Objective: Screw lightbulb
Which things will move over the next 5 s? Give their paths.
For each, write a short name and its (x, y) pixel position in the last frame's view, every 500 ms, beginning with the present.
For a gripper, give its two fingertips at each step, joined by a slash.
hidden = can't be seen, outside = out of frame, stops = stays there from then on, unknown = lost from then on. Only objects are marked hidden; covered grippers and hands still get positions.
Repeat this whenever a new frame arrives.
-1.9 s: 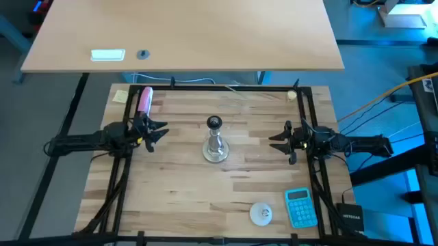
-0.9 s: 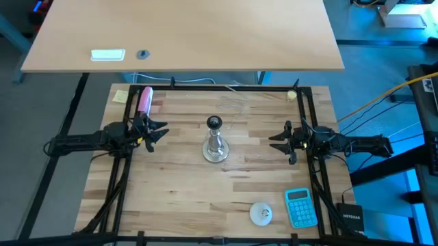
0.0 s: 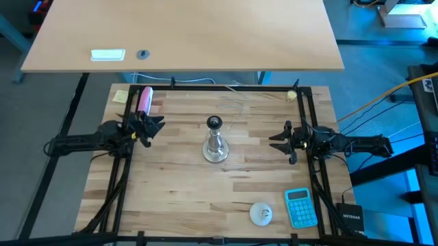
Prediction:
robot's left gripper: (164, 117)/(165, 122) (169, 118)/(171, 124) (185, 132)/(185, 139) (191, 163)/(189, 171) (218, 185)/(216, 194) (239, 204)/(238, 212) (248, 202)/(248, 210) (249, 199)/(250, 207) (249, 202)/(250, 209) (249, 208)/(250, 215) (252, 215)/(253, 223)
robot's right gripper: (269, 145)/(269, 139) (273, 139)/(272, 134) (278, 140)/(276, 134) (279, 172)/(275, 166) (287, 195)/(284, 189) (282, 213)/(278, 204) (278, 220)/(272, 208) (274, 215)/(270, 204) (271, 217)/(268, 206) (266, 220)/(263, 209) (260, 222)/(257, 211)

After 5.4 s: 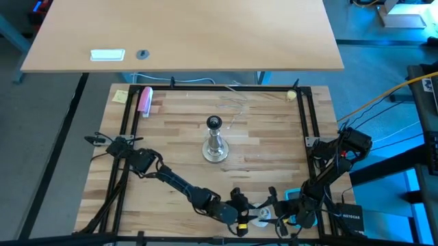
white lightbulb: (260, 215) (260, 211) (260, 201) (254, 193) (252, 193) (251, 192) (250, 192) (250, 191) (250, 191) (249, 180) (247, 163)
robot's left gripper: (254, 208)/(256, 216) (250, 203)/(251, 211) (246, 185)/(248, 195) (244, 186)/(247, 195) (245, 181)/(249, 194) (243, 178)/(252, 189) (244, 176)/(252, 187) (244, 180)/(248, 186) (243, 183)/(245, 187) (232, 184)/(233, 189) (221, 161)/(225, 165)
robot's right gripper: (258, 219)/(256, 208) (260, 217)/(257, 210) (253, 204)/(252, 195) (248, 195)/(248, 187) (249, 195)/(249, 187) (246, 192)/(246, 184) (246, 192)/(246, 184) (245, 191)/(245, 183) (245, 195)/(246, 180) (268, 197)/(265, 181) (259, 186)/(257, 175)

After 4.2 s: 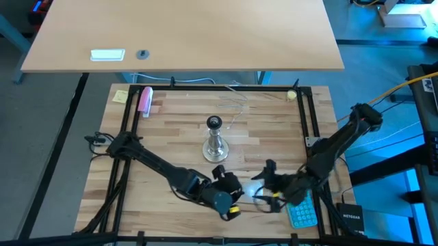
white lightbulb: (250, 191) (248, 173) (246, 156) (252, 151) (255, 148) (257, 146) (258, 143) (259, 141) (259, 139) (262, 136) (268, 135)
robot's left gripper: (241, 185)/(242, 189) (228, 176)/(230, 181) (227, 159)/(231, 163) (242, 163)/(245, 167) (247, 162)/(250, 166) (247, 164)/(250, 168) (246, 160)/(249, 163) (245, 157)/(248, 160) (243, 156)/(249, 163) (239, 157)/(247, 167) (239, 182)/(242, 198)
robot's right gripper: (254, 196)/(254, 180) (266, 194)/(264, 179) (257, 176)/(254, 168) (252, 166)/(250, 162) (247, 158)/(245, 155) (247, 156)/(246, 153) (247, 151)/(247, 147) (247, 144)/(246, 141) (246, 146)/(245, 143) (249, 144)/(248, 141) (256, 144)/(254, 139)

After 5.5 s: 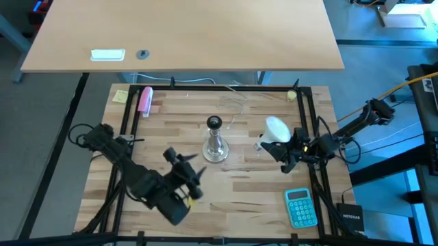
white lightbulb: (274, 132) (264, 126) (260, 115) (255, 122) (249, 128) (229, 135) (225, 144) (222, 146) (222, 144) (220, 132) (219, 126)
silver lamp base with socket: (215, 142) (215, 142) (215, 142) (216, 151) (218, 160) (219, 163) (219, 165) (219, 166) (219, 166) (219, 158) (218, 153)
robot's left gripper: (197, 154)/(204, 165) (195, 150)/(201, 159) (209, 133)/(212, 143) (218, 128)/(221, 138) (222, 149)/(222, 155) (226, 157)/(226, 164) (225, 161)/(225, 168) (225, 162)/(225, 169) (225, 161)/(225, 168) (223, 148)/(225, 154) (222, 141)/(225, 146)
robot's right gripper: (259, 143)/(258, 136) (251, 137)/(251, 131) (249, 126)/(249, 118) (248, 126)/(249, 118) (244, 139)/(242, 130) (221, 147)/(218, 138) (224, 157)/(219, 149) (220, 158)/(215, 149) (220, 154)/(215, 146) (214, 143)/(213, 134) (215, 137)/(217, 129)

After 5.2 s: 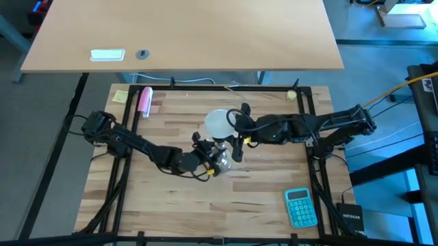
white lightbulb: (220, 126) (220, 127) (220, 130) (220, 135) (219, 131) (217, 125) (220, 128) (223, 133) (223, 138) (222, 141) (222, 142)
robot's left gripper: (223, 141)/(226, 146) (220, 139)/(226, 154) (227, 148)/(227, 162) (227, 153)/(226, 159) (224, 142)/(225, 148) (225, 137)/(229, 142) (224, 138)/(231, 148) (222, 143)/(227, 157) (221, 142)/(225, 154) (224, 149)/(225, 160) (227, 153)/(227, 160)
robot's right gripper: (215, 136)/(217, 127) (215, 138)/(217, 129) (214, 144)/(215, 135) (214, 146)/(215, 138) (214, 141)/(215, 132) (213, 133)/(217, 125) (216, 137)/(219, 128) (223, 142)/(224, 133) (219, 146)/(219, 136) (219, 148)/(219, 139) (219, 150)/(218, 140)

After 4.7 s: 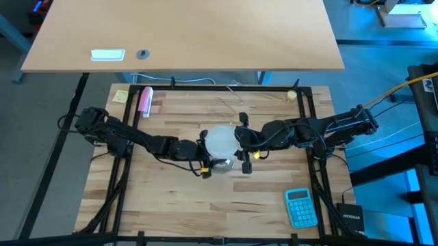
white lightbulb: (222, 142) (223, 142) (223, 143) (221, 146) (220, 149) (219, 147) (219, 134) (220, 127) (220, 130) (218, 135) (217, 137)
silver lamp base with socket: (221, 157) (221, 160) (221, 163) (220, 166) (221, 168) (220, 164) (218, 155) (217, 154) (217, 156) stops
robot's left gripper: (225, 149)/(226, 161) (226, 151)/(227, 158) (224, 155)/(224, 162) (224, 161)/(223, 168) (224, 162)/(224, 169) (225, 157)/(225, 164) (222, 148)/(223, 154) (220, 145)/(223, 150) (219, 144)/(224, 155) (219, 151)/(219, 164) (219, 154)/(216, 164)
robot's right gripper: (219, 150)/(219, 140) (219, 150)/(218, 140) (222, 155)/(220, 145) (220, 157)/(216, 148) (218, 159)/(214, 150) (216, 153)/(214, 144) (215, 138)/(217, 130) (215, 135)/(219, 128) (213, 140)/(216, 132) (212, 148)/(214, 139) (212, 150)/(214, 141)

